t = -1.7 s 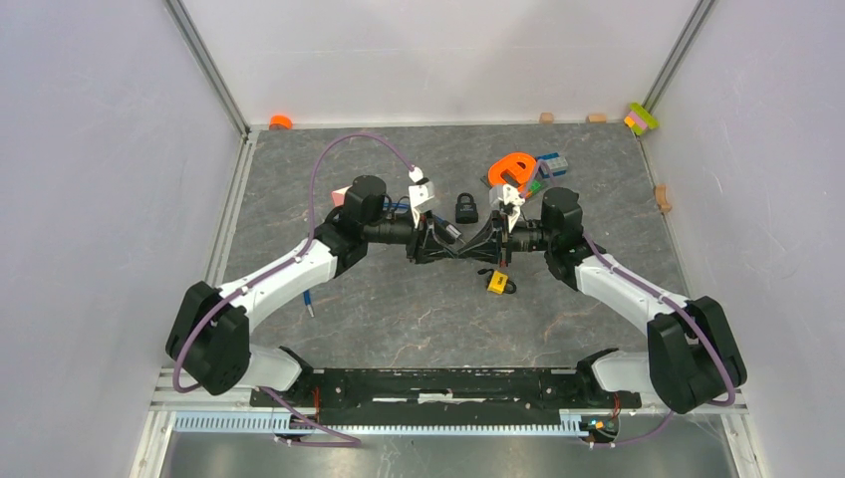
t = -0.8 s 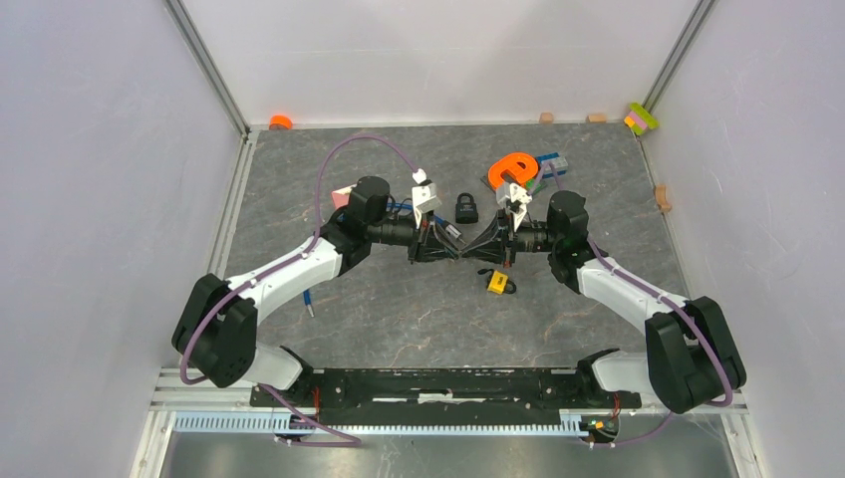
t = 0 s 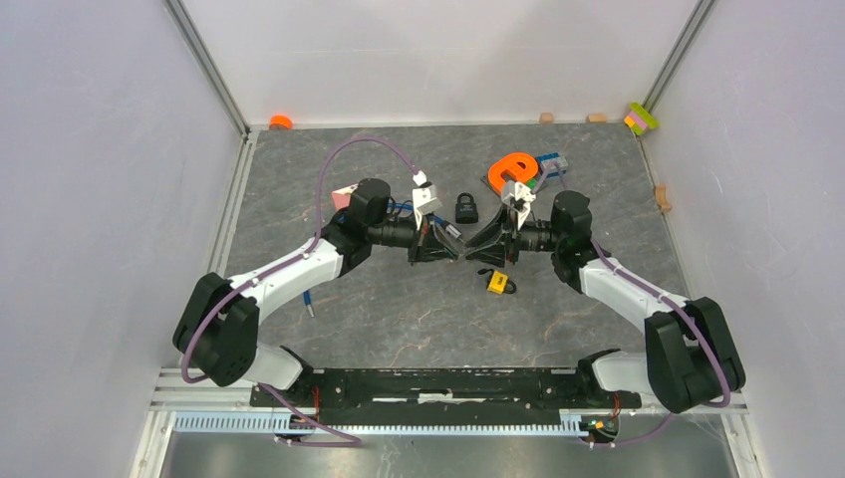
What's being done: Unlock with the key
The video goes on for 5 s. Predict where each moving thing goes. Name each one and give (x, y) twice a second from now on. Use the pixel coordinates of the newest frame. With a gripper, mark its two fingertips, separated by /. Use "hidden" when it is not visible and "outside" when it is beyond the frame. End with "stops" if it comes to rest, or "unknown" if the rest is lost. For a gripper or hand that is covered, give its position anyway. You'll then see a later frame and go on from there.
yellow padlock: (499, 281) (499, 281) (499, 281) (499, 280) (494, 271) (483, 251) (485, 251) (486, 259) (490, 273) (491, 284) (489, 289)
small silver keys: (459, 257) (440, 263) (429, 265) (431, 269) (438, 275) (461, 264) (463, 264) (460, 259) (461, 260) (462, 270) hidden
robot's left gripper: (458, 255)/(458, 255) (437, 259)/(437, 259) (431, 261)/(431, 261) (432, 264)/(432, 264) (442, 274)/(442, 274) (463, 261)/(463, 261) (466, 261)/(466, 261) (459, 251)/(459, 251) (459, 252)/(459, 252) (459, 266)/(459, 266) (464, 283)/(464, 283)
robot's right gripper: (465, 255)/(466, 243) (485, 274)/(497, 243) (492, 296)/(502, 265) (492, 292)/(497, 273) (484, 269)/(487, 252) (471, 262)/(473, 243) (472, 260)/(474, 242) (476, 268)/(476, 249) (480, 284)/(478, 265) (484, 294)/(481, 275) (484, 302)/(480, 283)

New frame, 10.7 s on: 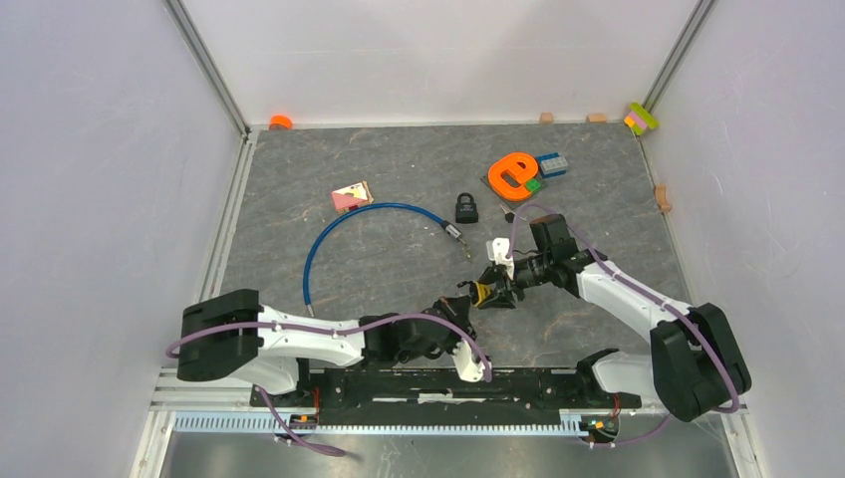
yellow padlock: (485, 293) (482, 291) (486, 285) (496, 276) (503, 281) stops
robot's left gripper: (470, 300)/(470, 300) (464, 285)/(462, 292) (448, 268)/(448, 286) (442, 265)/(447, 289) (450, 276)/(457, 293) (450, 279)/(456, 290) (451, 274)/(461, 288) (439, 281)/(450, 297) (446, 280)/(453, 291) stops
robot's right gripper: (476, 304)/(474, 286) (473, 303)/(469, 285) (475, 299)/(472, 281) (487, 280)/(491, 264) (500, 288)/(504, 273) (501, 290)/(505, 274) (503, 298)/(510, 275) (503, 290)/(513, 263) (502, 289)/(512, 262) (503, 288)/(513, 260) (496, 281)/(504, 250)

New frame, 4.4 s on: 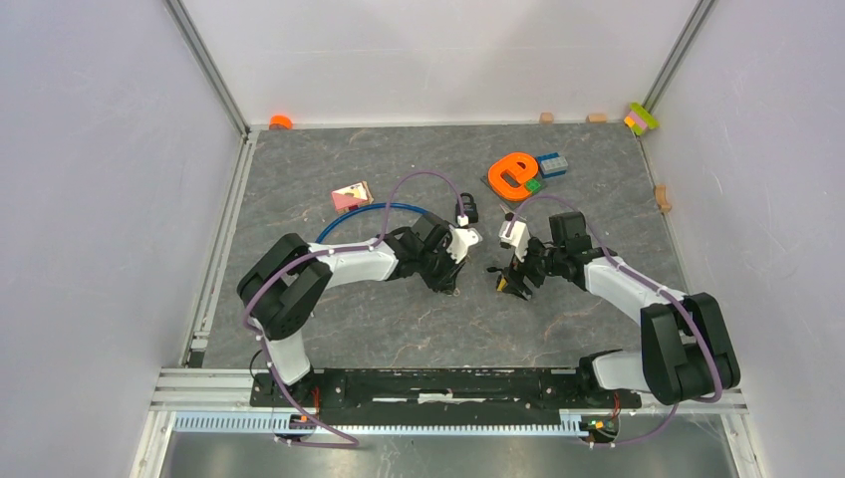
small silver keys: (454, 292) (453, 292) (452, 292) (450, 293) (448, 294) (451, 293) (459, 270) (463, 262) stops
robot's left gripper: (452, 283)/(454, 287) (451, 285)/(452, 286) (451, 281)/(454, 287) (455, 284)/(457, 289) (457, 287)/(457, 289) (457, 289)/(457, 289) (458, 263)/(458, 263) (463, 256)/(463, 256) stops
robot's right gripper: (503, 288)/(513, 260) (498, 282)/(506, 252) (486, 284)/(491, 253) (487, 284)/(492, 252) (487, 284)/(492, 252) (488, 283)/(493, 252) (476, 282)/(478, 253) (463, 271)/(463, 256) (460, 271)/(460, 261) (459, 271)/(458, 267) (461, 271)/(461, 269)

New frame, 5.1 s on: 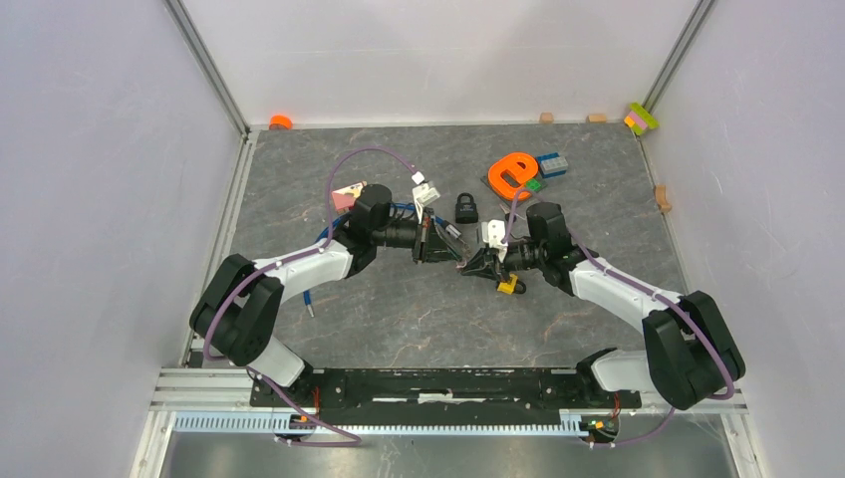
small silver keys: (462, 264) (463, 264) (466, 265) (434, 281) stops
robot's left gripper: (462, 257)/(462, 257) (462, 257)/(462, 257) (457, 260)/(457, 261) (450, 264)/(451, 268) (415, 258)/(420, 273) (389, 266)/(398, 286) (388, 269)/(396, 289) (389, 270)/(398, 291) (391, 269)/(399, 290) (399, 262)/(407, 283) (399, 263)/(407, 285)
robot's right gripper: (461, 271)/(461, 270) (463, 269)/(463, 269) (469, 267)/(469, 267) (475, 268)/(475, 268) (455, 284)/(455, 268) (431, 274)/(432, 262) (434, 281)/(435, 273) (437, 281)/(437, 274) (438, 277)/(438, 275) (441, 259)/(441, 259) (434, 282)/(436, 268)

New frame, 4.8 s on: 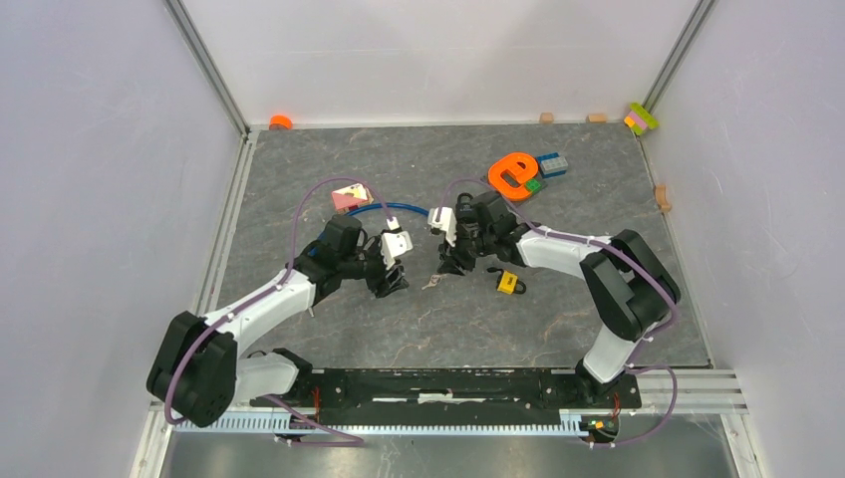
small silver keys: (433, 280) (430, 281) (434, 279) (442, 274) stops
robot's left gripper: (401, 262)/(408, 284) (398, 266)/(405, 287) (397, 266)/(404, 288) (397, 266)/(405, 288) (427, 253)/(429, 275) (443, 267)/(441, 283) (445, 274)/(444, 276) stops

